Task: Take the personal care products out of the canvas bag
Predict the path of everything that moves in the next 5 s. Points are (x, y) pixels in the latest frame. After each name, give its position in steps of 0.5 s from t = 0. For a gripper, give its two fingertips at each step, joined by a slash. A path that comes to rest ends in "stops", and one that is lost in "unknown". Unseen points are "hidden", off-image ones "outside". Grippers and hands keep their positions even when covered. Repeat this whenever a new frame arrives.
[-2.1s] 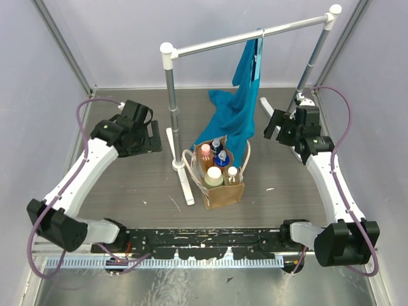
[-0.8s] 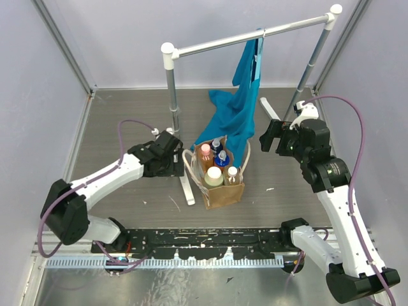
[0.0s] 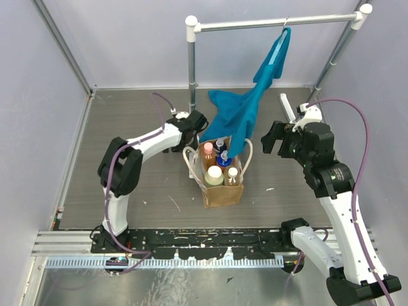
white clothes rack: (255, 80) (255, 70) (254, 66) stops
teal shirt on hanger: (245, 100) (248, 91) (244, 91) (244, 86) (243, 78) (247, 83) (243, 94) (245, 88) (248, 84) (247, 85) (245, 87)
robot's left gripper: (168, 151)/(188, 150) (162, 123)/(181, 120) (150, 120)/(171, 116) (159, 133)/(183, 133) (151, 150)/(176, 149) (148, 158)/(173, 158) (168, 154)/(192, 154) (172, 151)/(196, 152) (164, 150)/(189, 150) (163, 153)/(187, 153) (162, 155)/(186, 154)
robot's right gripper: (263, 138)/(287, 140) (264, 137)/(288, 139) (258, 116)/(280, 118) (241, 57)/(265, 60) (218, 63)/(242, 63) (230, 127)/(253, 123) (235, 143)/(259, 139) (272, 142)/(297, 148) (280, 145)/(301, 156) (284, 155)/(302, 168) (285, 148)/(302, 161)

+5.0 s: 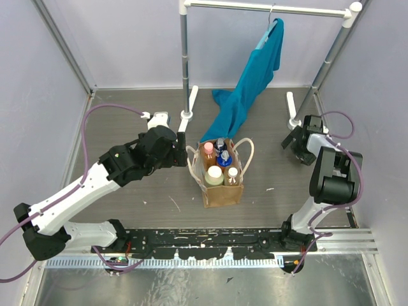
tan canvas bag: (219, 173) (219, 173) (219, 173) (219, 173) (219, 173) (219, 173) (219, 173) (219, 173) (218, 173) (206, 179) (197, 183)
green bottle with cream cap: (214, 178) (214, 178) (214, 178) (214, 178) (214, 178) (214, 178) (214, 178) (214, 178) (213, 179) (200, 184) (190, 189)
clear bottle with white cap: (232, 180) (232, 180) (232, 180) (232, 180) (232, 180) (232, 180) (232, 180) (232, 180) (231, 181) (218, 188) (206, 193)
orange pump bottle with blue top: (224, 164) (224, 164) (224, 164) (224, 164) (224, 164) (224, 164) (224, 164) (224, 164) (222, 164) (216, 170) (209, 175)
robot's left gripper: (162, 155)/(186, 154) (162, 156)/(186, 155) (162, 155)/(186, 155) (172, 155)/(196, 155) (180, 156)/(203, 156) (172, 162)/(195, 161) (167, 165)/(191, 164) (190, 164)/(191, 164) (189, 163)/(189, 163) (171, 169)/(171, 169) (153, 172)/(168, 171)
robot's right gripper: (285, 149)/(302, 162) (287, 132)/(303, 145) (282, 107)/(305, 117) (229, 134)/(246, 132) (216, 147)/(232, 142) (207, 147)/(227, 138) (202, 156)/(221, 147) (205, 154)/(225, 146) (201, 147)/(208, 144) (201, 153)/(209, 149) (198, 151)/(205, 147)

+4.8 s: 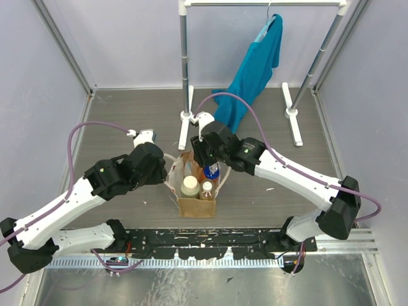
peach bottle with pink cap: (198, 165) (217, 132) (254, 145) (265, 169) (261, 170) (261, 170) (261, 170) (261, 170) (264, 171) stops
green bottle with cream cap: (190, 189) (189, 189) (189, 189) (190, 189) (193, 188) hidden hidden hidden hidden (189, 189) (178, 149)
robot's left gripper: (158, 173)/(166, 172) (155, 165)/(165, 165) (176, 156)/(190, 160) (182, 176)/(196, 180) (191, 176)/(203, 179) (187, 179)/(203, 183) (184, 182)/(200, 186) (180, 180)/(197, 184) (183, 184)/(200, 189) (186, 184)/(197, 188) (165, 137)/(180, 138)
robot's right gripper: (196, 157)/(203, 153) (220, 124)/(229, 120) (251, 130)/(261, 127) (262, 154)/(271, 153) (261, 154)/(270, 154) (261, 154)/(270, 154) (262, 154)/(271, 154) (262, 154)/(271, 154) (260, 152)/(275, 152) (252, 142)/(266, 141) (206, 170)/(216, 163)

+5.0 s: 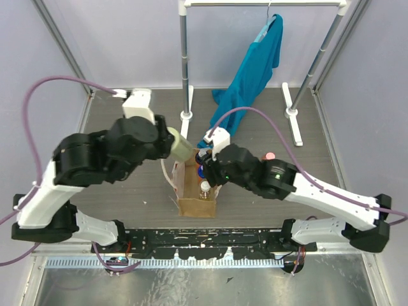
green bottle with cream cap: (177, 145) (144, 159) (153, 186) (156, 191) (159, 195) stops
clear bottle with white cap: (205, 193) (205, 193) (205, 193) (214, 170) (223, 147) (252, 141) (257, 153) stops
orange pump bottle with blue top: (203, 175) (203, 175) (203, 175) (205, 176) (206, 176) (206, 177) (206, 177) (207, 177) (207, 177) hidden (164, 126)
robot's left gripper: (158, 135)/(172, 136) (127, 146)/(142, 147) (143, 169)/(156, 170) (147, 179)/(159, 179) (149, 185)/(161, 184) (145, 160)/(161, 158) (183, 158)/(199, 161) (197, 167)/(212, 172) (199, 170)/(216, 176) (200, 157)/(213, 162) (131, 124)/(149, 123)
robot's right gripper: (203, 172)/(213, 164) (201, 182)/(212, 175) (200, 190)/(211, 182) (204, 187)/(211, 181) (216, 137)/(225, 133) (257, 117)/(268, 116) (260, 139)/(269, 138) (256, 140)/(264, 140) (250, 135)/(268, 135) (240, 129)/(259, 126) (198, 147)/(215, 137)

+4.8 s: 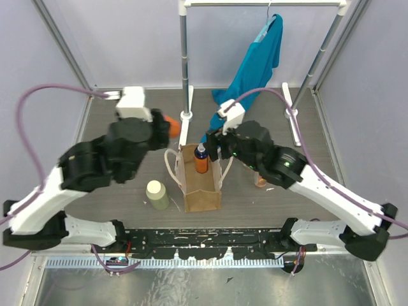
orange pump bottle with blue top: (164, 126) hidden hidden hidden (135, 168) (137, 170) (137, 171) (138, 173) (138, 171) (135, 167) hidden
orange pump bottle with navy top: (201, 159) (201, 159) (201, 159) (202, 159) (221, 131) hidden (282, 151) (279, 155) (278, 156) (279, 152) (279, 151)
robot's left gripper: (152, 122)/(169, 123) (132, 149)/(149, 148) (141, 167)/(156, 167) (145, 174)/(159, 174) (141, 172)/(163, 170) (138, 171)/(161, 167) (121, 164)/(142, 154) (126, 177)/(146, 169) (129, 178)/(147, 169) (132, 173)/(142, 167) (122, 162)/(134, 156)
robot's right gripper: (204, 143)/(222, 133) (193, 159)/(209, 150) (197, 166)/(212, 158) (195, 157)/(207, 151) (205, 132)/(220, 126) (270, 116)/(288, 118) (281, 132)/(297, 136) (275, 152)/(290, 156) (273, 146)/(287, 151) (273, 146)/(294, 153) (273, 138)/(295, 147)

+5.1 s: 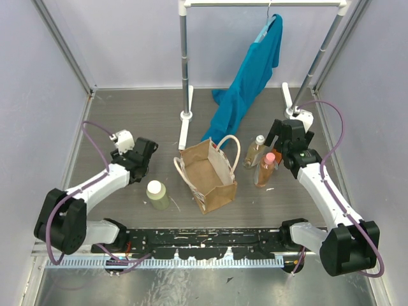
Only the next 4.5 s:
orange pump bottle with blue top: hidden (152, 130) (162, 136) (184, 155) (190, 157) (192, 152) (193, 146) (205, 131) (236, 127) (255, 127)
robot's left gripper: (121, 165)/(132, 160) (142, 146)/(155, 144) (161, 128)/(173, 132) (196, 163)/(198, 171) (197, 158)/(199, 168) (200, 153)/(202, 163) (200, 150)/(203, 160) (178, 146)/(189, 160) (142, 141)/(164, 147) (137, 143)/(159, 147)
robot's right gripper: (272, 138)/(293, 146) (266, 135)/(288, 142) (233, 118)/(253, 107) (210, 129)/(215, 112) (204, 147)/(200, 126) (189, 148)/(187, 134) (189, 145)/(187, 133) (195, 125)/(202, 113) (229, 121)/(244, 116) (250, 120)/(267, 118)

